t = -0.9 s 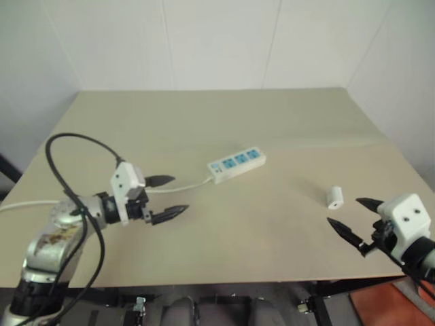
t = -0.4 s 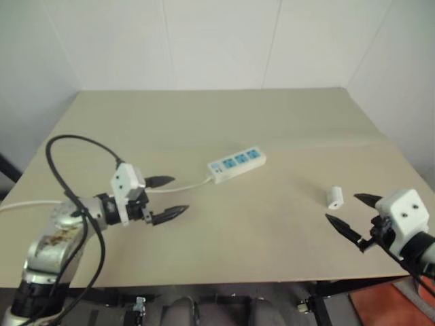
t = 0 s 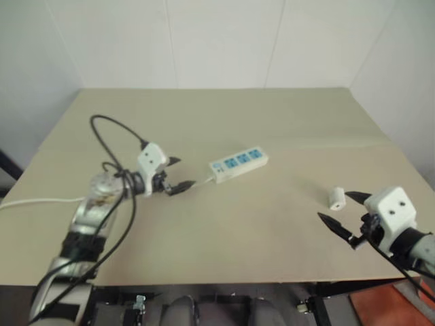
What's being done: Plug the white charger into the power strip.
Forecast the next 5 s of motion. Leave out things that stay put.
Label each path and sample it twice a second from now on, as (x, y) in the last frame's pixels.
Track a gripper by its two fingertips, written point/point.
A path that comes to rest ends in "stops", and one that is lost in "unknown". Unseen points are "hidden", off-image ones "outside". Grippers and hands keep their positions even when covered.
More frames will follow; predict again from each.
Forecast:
white power strip with blue sockets: (237, 165) (237, 165) (233, 188) (232, 196) (232, 196) (232, 196) (234, 198) (244, 210) (249, 211) stops
white charger: (335, 198) (335, 198) (335, 198) (335, 198) (335, 198) (335, 198) (335, 198) (335, 198) (335, 198) (333, 198) (319, 185)
left gripper: (181, 160)/(196, 181) (202, 177)/(207, 186) (190, 199)/(195, 211) (197, 192)/(205, 213) (210, 184)/(219, 210) (215, 186)/(224, 210) (214, 189)/(225, 212) (224, 197)/(230, 222) (229, 198)/(235, 224) stops
right gripper: (345, 193)/(317, 212) (342, 194)/(315, 213) (343, 193)/(315, 212) (340, 191)/(312, 211) (336, 191)/(309, 211) (335, 188)/(308, 210) (335, 183)/(310, 205) (351, 164)/(347, 197) (336, 183)/(355, 201) (320, 194)/(346, 205) (306, 182)/(324, 193)

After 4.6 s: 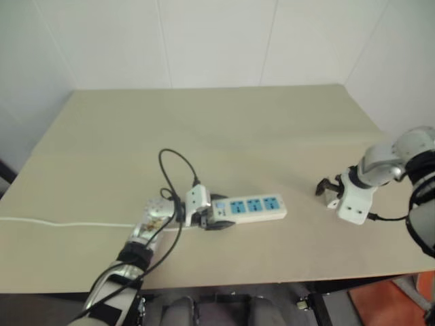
white charger: (333, 198) (316, 182) (299, 166) (269, 144) (243, 174) (236, 191) (235, 196) (234, 200) stops
left gripper: (229, 197)/(236, 223) (228, 197)/(235, 222) (227, 197)/(234, 222) (226, 196)/(232, 221) (225, 196)/(231, 222) (224, 197)/(230, 223) (224, 198)/(229, 224) (224, 200)/(229, 226) (223, 200)/(228, 227) (222, 200)/(224, 228) (186, 200)/(184, 233)
right gripper: (317, 195)/(344, 206) (303, 178)/(319, 189) (290, 162)/(293, 173) (266, 134)/(258, 149) (240, 165)/(233, 178) (232, 183)/(226, 196) (231, 187)/(226, 200) (230, 192)/(225, 204) (230, 194)/(226, 210) (230, 194)/(229, 221) (298, 182)/(296, 209)

